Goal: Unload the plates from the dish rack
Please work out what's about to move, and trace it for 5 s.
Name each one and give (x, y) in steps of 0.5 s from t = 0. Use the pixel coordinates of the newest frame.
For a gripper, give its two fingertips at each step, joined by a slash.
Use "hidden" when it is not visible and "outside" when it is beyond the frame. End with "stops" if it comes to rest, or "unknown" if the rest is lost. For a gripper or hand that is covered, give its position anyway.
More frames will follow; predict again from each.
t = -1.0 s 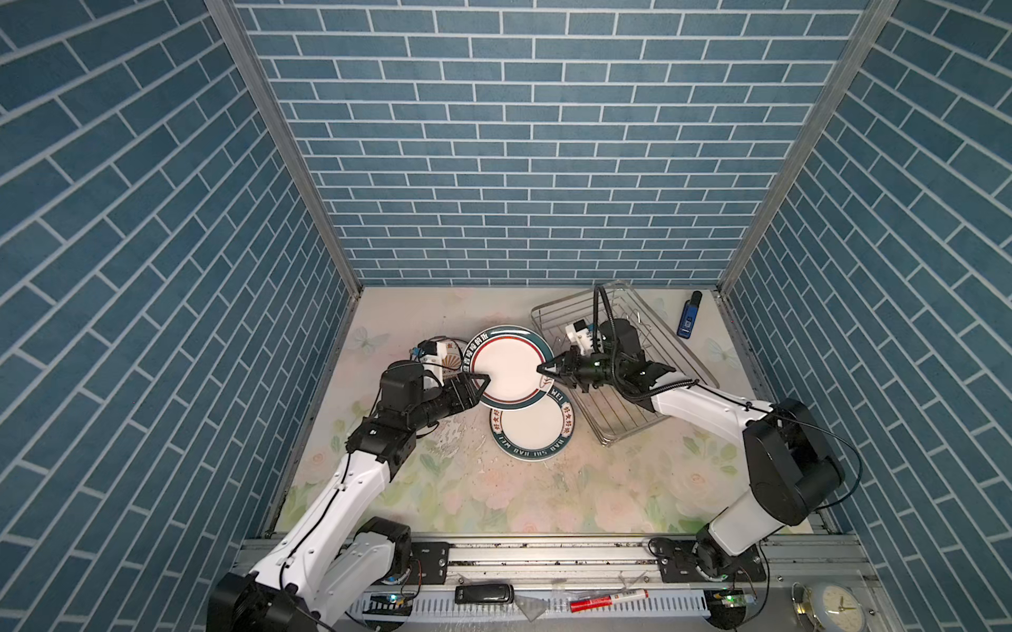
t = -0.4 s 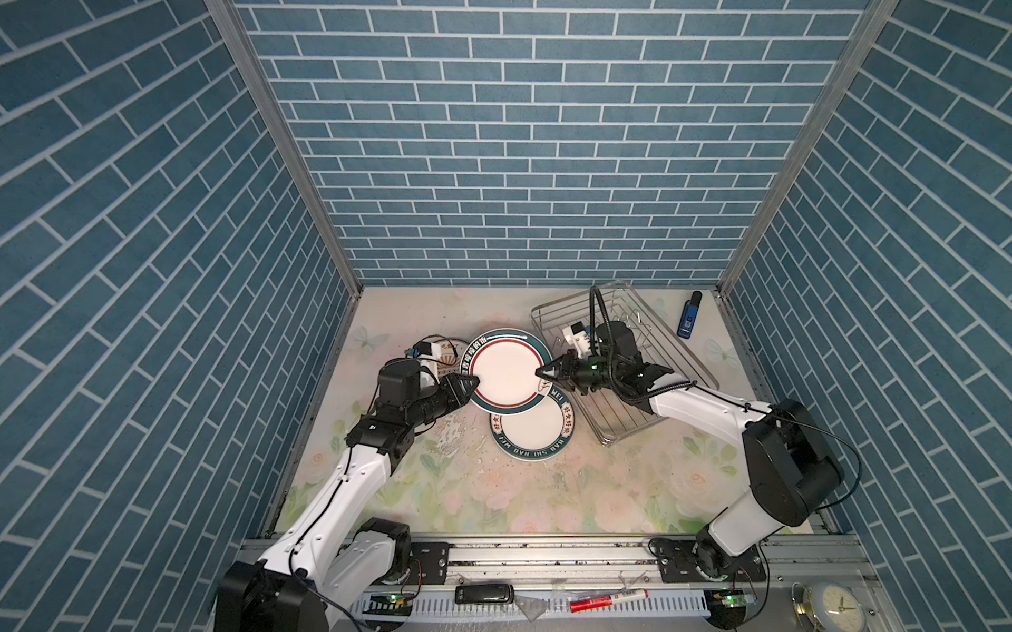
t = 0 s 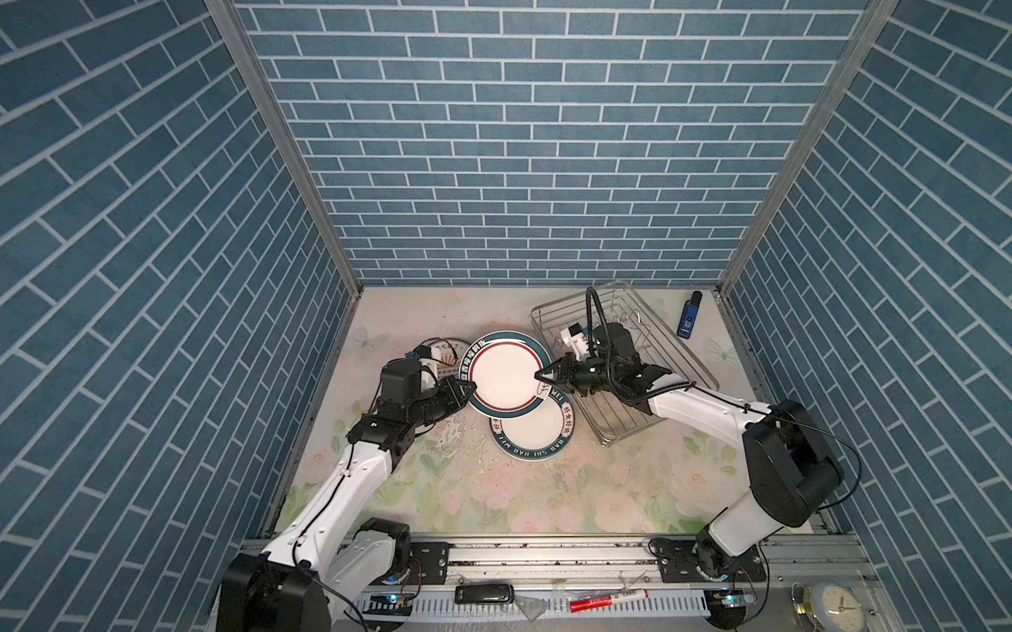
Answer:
white plate with green and red rim: (508, 374) (509, 376) (509, 378) (502, 386) (497, 401) (505, 408) (511, 409) (517, 411) (523, 414) (527, 416) (531, 417)
robot's left gripper: (473, 388)/(476, 386) (476, 382)/(477, 382) (474, 382)/(475, 381) (464, 385)/(466, 384) (463, 406)/(464, 405) (472, 410)/(473, 409) (477, 414)/(479, 413) (481, 415)/(485, 413) (484, 423)/(491, 420) (488, 421)/(502, 416) (490, 418)/(508, 414)
robot's right gripper: (535, 377)/(536, 378) (530, 380)/(538, 385) (531, 378)/(548, 384) (559, 378)/(592, 380) (627, 369)/(673, 371) (644, 374)/(692, 376) (644, 377)/(692, 378) (643, 381)/(691, 382) (637, 386)/(684, 385) (628, 387)/(673, 385) (626, 392)/(670, 389)

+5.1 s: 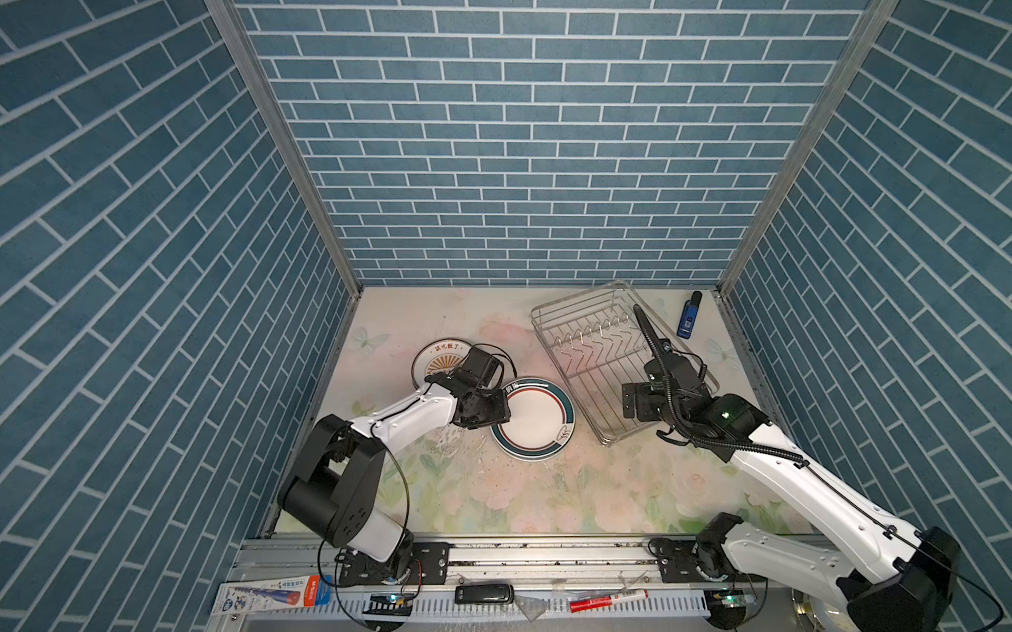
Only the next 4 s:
robot's left gripper: (490, 419)/(510, 415) (454, 399)/(491, 395) (400, 353)/(448, 348) (378, 367)/(424, 362) (375, 382)/(418, 376) (381, 380)/(423, 376) stops
robot's right gripper: (626, 392)/(670, 389) (639, 381)/(685, 381) (687, 344)/(741, 352) (685, 364)/(734, 369) (679, 378)/(723, 382) (679, 371)/(721, 377) (681, 365)/(722, 372) (677, 359)/(716, 365) (677, 359)/(716, 365)

